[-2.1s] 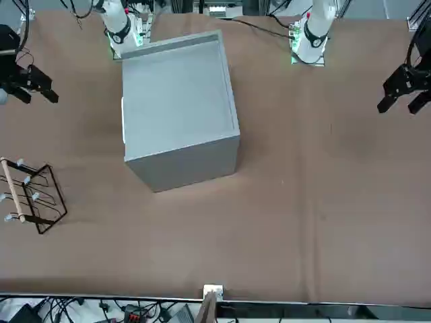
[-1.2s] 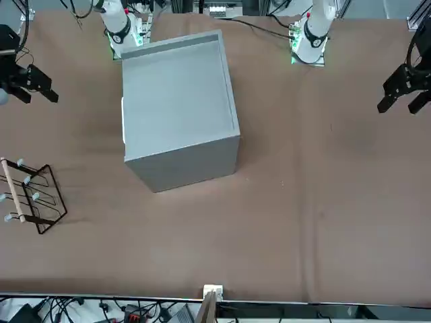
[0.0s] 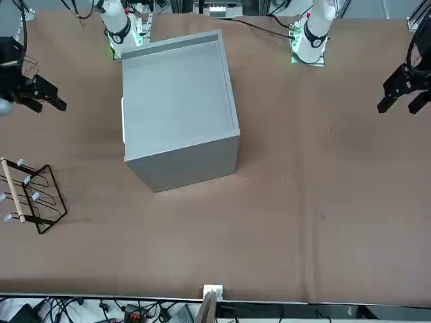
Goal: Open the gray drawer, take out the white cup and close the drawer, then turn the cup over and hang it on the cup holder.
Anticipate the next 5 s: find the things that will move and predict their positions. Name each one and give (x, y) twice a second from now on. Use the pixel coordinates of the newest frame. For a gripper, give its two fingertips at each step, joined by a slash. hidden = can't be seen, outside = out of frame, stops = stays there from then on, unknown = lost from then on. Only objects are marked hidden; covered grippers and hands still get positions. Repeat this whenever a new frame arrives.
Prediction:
gray drawer with wooden interior: (156, 120) (156, 120) (156, 120) (156, 120) (156, 120) (156, 120) (156, 120) (156, 120) (156, 120) (155, 120) (142, 122)
left gripper: (65, 108)/(40, 110) (71, 122)/(48, 124) (89, 127)/(68, 128) (107, 114)/(88, 119) (116, 106)/(99, 114) (118, 108)/(103, 119) (121, 117)/(106, 127) (125, 119)/(110, 129) (127, 121)/(114, 131) (127, 122)/(115, 133) (112, 123)/(101, 136)

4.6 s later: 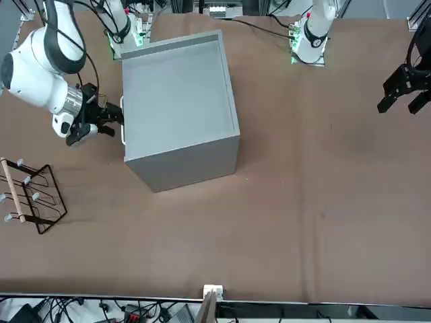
gray drawer with wooden interior: (155, 120) (137, 123) (119, 126) (102, 129) stops
white cup: hidden hidden (114, 135) (98, 139) (98, 139) (98, 139) (98, 139) (98, 139) (98, 139) (98, 139) (92, 138)
left gripper: (127, 122)/(114, 133) (108, 123)/(97, 137) (88, 124)/(78, 140) (68, 123)/(56, 138) (53, 119)/(35, 133) (62, 114)/(44, 131) (99, 118)/(80, 135) (117, 122)/(100, 136) (115, 123)/(102, 138) (112, 127)/(104, 136) (104, 125)/(97, 132)

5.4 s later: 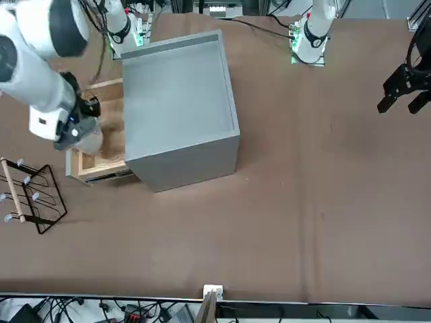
gray drawer with wooden interior: (102, 129) (102, 129) (102, 129) (102, 129) (102, 129) (102, 129) (103, 129) (104, 129) (104, 129) (109, 128) (127, 124)
white cup: (86, 137) (39, 115) (12, 118) (14, 132) (38, 149) (53, 147) (59, 147) (63, 146) stops
left gripper: (96, 121)/(90, 128) (53, 101)/(46, 106) (24, 103)/(17, 108) (24, 117)/(17, 122) (48, 134)/(41, 139) (61, 134)/(55, 139) (68, 133)/(60, 142) (70, 127)/(60, 141) (65, 116)/(55, 136) (80, 120)/(72, 141) (98, 126)/(90, 146)

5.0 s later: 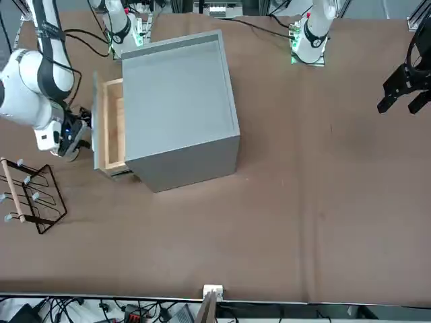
gray drawer with wooden interior: (127, 124) (146, 121) hidden hidden hidden hidden hidden hidden hidden hidden hidden
left gripper: (98, 126)/(90, 146) (115, 128)/(106, 145) (125, 128)/(116, 143) (129, 127)/(122, 142) (130, 127)/(123, 141) (131, 128)/(124, 141) (131, 128)/(126, 140) (131, 128)/(126, 140) (131, 128)/(126, 140) (116, 126)/(110, 137) (96, 124)/(88, 132)

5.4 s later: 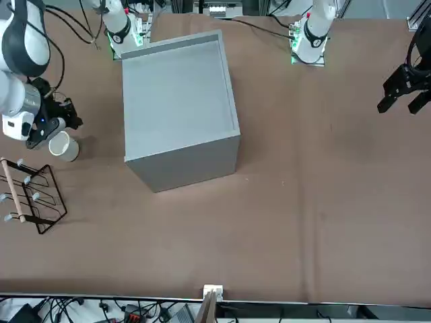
left gripper: (82, 122)/(71, 129) (64, 124)/(56, 132) (47, 126)/(41, 136) (40, 124)/(33, 138) (43, 125)/(35, 140) (48, 131)/(39, 146) (53, 139)/(43, 155) (57, 136)/(51, 154) (62, 135)/(54, 154) (61, 139)/(56, 153) (50, 137)/(47, 147)

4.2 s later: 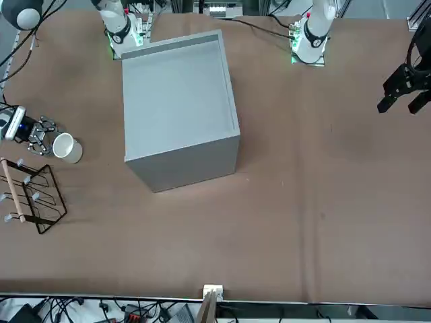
white cup: (67, 148) (66, 149) (52, 139) (33, 139) (15, 140) (16, 147) (17, 153) (17, 161) (17, 162) (14, 163) (11, 165)
left gripper: (63, 135)/(56, 153) (59, 142)/(57, 152) (41, 132)/(38, 142) (24, 131)/(20, 140) (7, 129)/(3, 137) (8, 135)/(3, 143) (9, 140)/(4, 148) (19, 149)/(10, 157) (11, 154)/(8, 161) (9, 153)/(17, 164) (9, 159)/(22, 168)

